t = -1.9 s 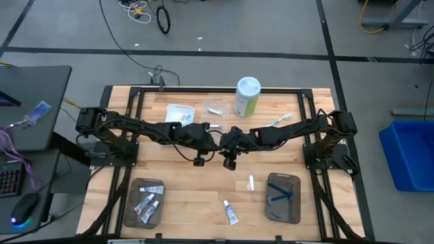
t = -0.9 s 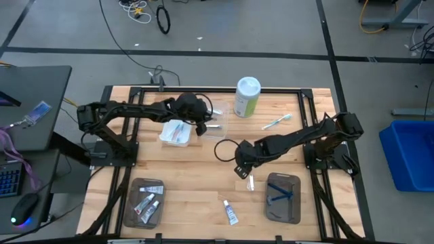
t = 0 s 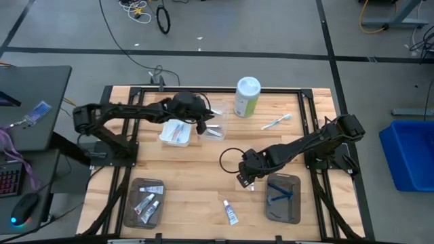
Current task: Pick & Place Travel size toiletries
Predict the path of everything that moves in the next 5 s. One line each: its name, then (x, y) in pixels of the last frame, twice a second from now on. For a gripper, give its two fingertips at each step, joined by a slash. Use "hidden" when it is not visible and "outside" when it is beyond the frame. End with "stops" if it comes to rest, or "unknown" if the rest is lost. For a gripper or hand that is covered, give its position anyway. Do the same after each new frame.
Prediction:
robot's left gripper: (214, 114)/(215, 117) (201, 115)/(202, 118) (194, 127)/(194, 130) (194, 126)/(194, 129) (194, 125)/(194, 128) (198, 145)/(197, 148) (196, 167)/(195, 170) (194, 175)/(193, 178) (193, 175)/(193, 178) (193, 175)/(193, 178) (197, 170)/(197, 174)
robot's right gripper: (247, 177)/(254, 172) (254, 170)/(261, 165) (266, 142)/(271, 135) (267, 133)/(272, 126) (243, 153)/(248, 146) (220, 188)/(223, 182) (218, 208)/(221, 201) (225, 209)/(230, 200) (225, 210)/(229, 201) (225, 203)/(226, 200) (214, 187)/(214, 184)

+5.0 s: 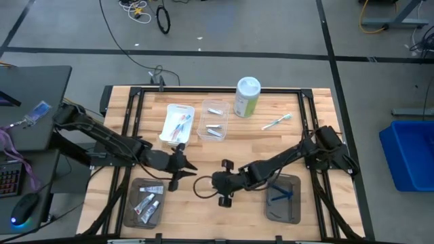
white and blue toothpaste tube: hidden hidden hidden hidden (204, 174) (163, 189) (141, 198) stops
robot's left gripper: (197, 170)/(197, 174) (206, 172)/(207, 177) (208, 166)/(209, 171) (208, 166)/(209, 168) (199, 167)/(199, 169) (163, 182)/(162, 185) (135, 191)/(135, 194) (137, 192)/(137, 198) (158, 185)/(155, 193) (181, 161)/(180, 170) (182, 156)/(182, 164)
robot's right gripper: (214, 187)/(214, 184) (211, 177)/(211, 174) (208, 172)/(209, 168) (208, 171)/(209, 166) (212, 174)/(215, 165) (212, 175)/(216, 165) (212, 174)/(216, 165) (212, 173)/(215, 164) (217, 176)/(220, 167) (247, 173)/(253, 167) (246, 177)/(254, 174)

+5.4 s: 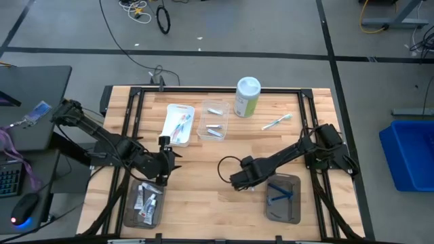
silver nail clipper: (251, 182) hidden hidden hidden (214, 119) stops
white and teal toothbrush: (277, 122) (277, 122) (277, 122) (277, 122) (277, 122) (277, 122) (277, 122) (277, 122) (277, 122) (278, 122) (281, 130)
gray tray with blue razors: (283, 198) (283, 192) (282, 187) stops
robot's right gripper: (249, 180)/(256, 177) (246, 177)/(247, 176) (230, 164)/(232, 163) (202, 113)/(203, 112) (213, 113)/(216, 109) (223, 112)/(227, 104) (268, 119)/(272, 112) (276, 129)/(280, 121) (273, 125)/(275, 116) (272, 128)/(273, 120) (276, 129)/(276, 129)

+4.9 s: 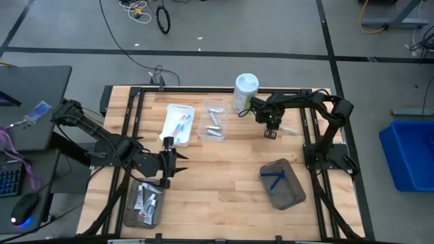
white and teal toothbrush: (282, 129) (276, 135) (253, 136) (230, 136) (216, 137) (216, 137) (216, 138) hidden (179, 125) stops
robot's left gripper: (188, 159)/(188, 167) (188, 159)/(188, 167) (191, 152)/(191, 160) (205, 144)/(205, 152) (217, 138)/(218, 148) (218, 139)/(218, 142) (214, 137)/(214, 137) (187, 118)/(187, 119) (176, 122)/(177, 123) (175, 124)/(178, 127) (181, 119)/(183, 122)
robot's right gripper: (275, 128)/(275, 127) (269, 133)/(269, 133) (227, 125)/(227, 124) (213, 136)/(213, 135) (212, 139)/(212, 138) (212, 139)/(212, 137) (215, 140)/(215, 136) (217, 142)/(218, 137) (217, 142)/(218, 137) (217, 142)/(218, 137) (216, 138)/(217, 133)

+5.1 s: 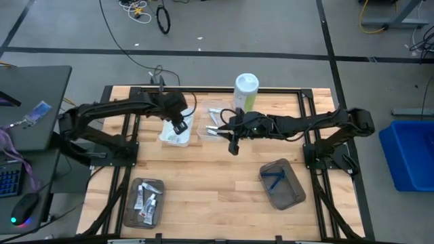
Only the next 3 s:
robot's left gripper: (181, 116)/(183, 119) (168, 103)/(169, 106) (161, 116)/(161, 119) (157, 121)/(157, 123) (163, 124)/(163, 126) (167, 126)/(167, 129) (167, 126)/(168, 129)
robot's right gripper: (217, 133)/(218, 129) (239, 131)/(239, 128) (267, 137)/(266, 135) (282, 139)/(282, 138) (278, 144)/(277, 142) (276, 144)/(276, 143) (275, 138)/(275, 137)

